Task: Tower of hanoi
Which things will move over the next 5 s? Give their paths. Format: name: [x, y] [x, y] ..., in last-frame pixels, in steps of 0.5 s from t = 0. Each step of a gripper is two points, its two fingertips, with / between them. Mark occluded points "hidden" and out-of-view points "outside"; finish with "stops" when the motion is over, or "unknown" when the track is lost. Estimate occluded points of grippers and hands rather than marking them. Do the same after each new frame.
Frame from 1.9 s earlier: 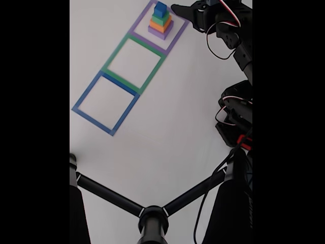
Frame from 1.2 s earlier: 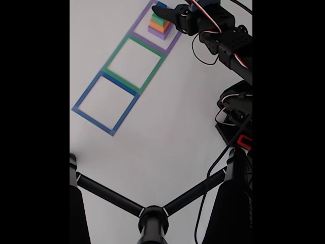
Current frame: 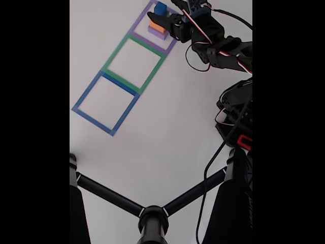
small blue cube: [160, 9] [160, 9] [161, 9] [161, 9] hidden hidden [181, 1] [165, 20] [149, 44] [142, 55] [140, 58]
black robot gripper: [148, 13]/[171, 0] [147, 16]/[168, 3] [149, 15]/[166, 5] [154, 11]/[167, 5] [159, 6]/[171, 3] [165, 1]/[176, 0] [173, 6]/[186, 0] [159, 27]/[172, 14] [145, 50]/[154, 38] [138, 61]/[146, 50] [136, 63]/[143, 53]

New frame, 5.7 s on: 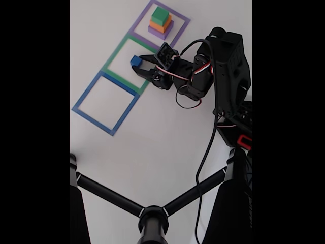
black robot gripper: [133, 67]/[140, 56] [144, 53]/[151, 44] [155, 40]/[162, 32] [173, 27]/[180, 20] [202, 13]/[209, 9] [173, 19]/[197, 5] [160, 24]/[186, 10] [153, 25]/[178, 10] [149, 25]/[173, 9] [145, 24]/[168, 8] [146, 22]/[166, 9]

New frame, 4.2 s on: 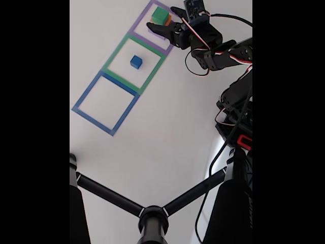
green block: [160, 16] [160, 16] [160, 16] [159, 16] [154, 16] [158, 26] [160, 40] [150, 68] [138, 93] [119, 98] [110, 97]
black robot gripper: [147, 24]/[171, 8] [144, 24]/[167, 9] [148, 20]/[166, 9] [151, 19]/[166, 11] [146, 20]/[160, 11] [150, 33]/[164, 18] [152, 50]/[165, 28] [145, 78]/[152, 56] [134, 103]/[138, 81] [116, 106]/[122, 88] [107, 106]/[112, 89]

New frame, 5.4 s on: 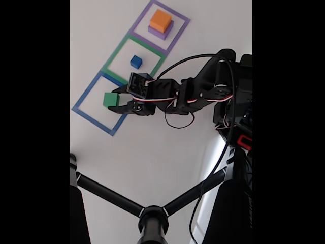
black robot gripper: [108, 108]/[112, 91] [110, 109]/[114, 94] [110, 112]/[113, 94] [129, 89]/[133, 75] [148, 65]/[152, 55] [155, 55]/[162, 43] [144, 63]/[159, 42] [133, 73]/[147, 50] [131, 73]/[145, 50] [128, 72]/[142, 51] [125, 72]/[139, 51]

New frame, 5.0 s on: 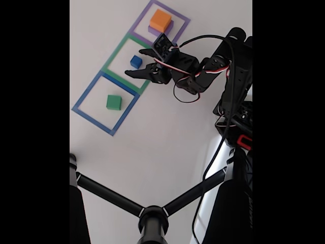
small blue cube: [136, 62] [136, 62] [137, 61] [137, 59] [135, 59] [133, 58] [153, 75] [142, 83] [122, 91] [114, 93] [114, 97]
black robot gripper: [125, 72]/[139, 51] [127, 71]/[140, 52] [129, 67]/[140, 52] [131, 63]/[139, 53] [130, 64]/[138, 52] [128, 65]/[136, 52] [148, 84]/[153, 66] [138, 92]/[142, 75] [119, 97]/[123, 84] [110, 99]/[113, 86] [110, 103]/[113, 90]

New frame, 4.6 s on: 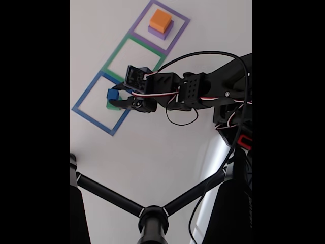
black robot gripper: [109, 101]/[112, 88] [110, 104]/[113, 91] [111, 105]/[114, 92] [109, 107]/[113, 93] [112, 98]/[116, 85] [118, 83]/[122, 72] [124, 67]/[128, 58] [162, 43]/[166, 37] [205, 17]/[211, 12] [183, 19]/[201, 8] [161, 21]/[190, 3]

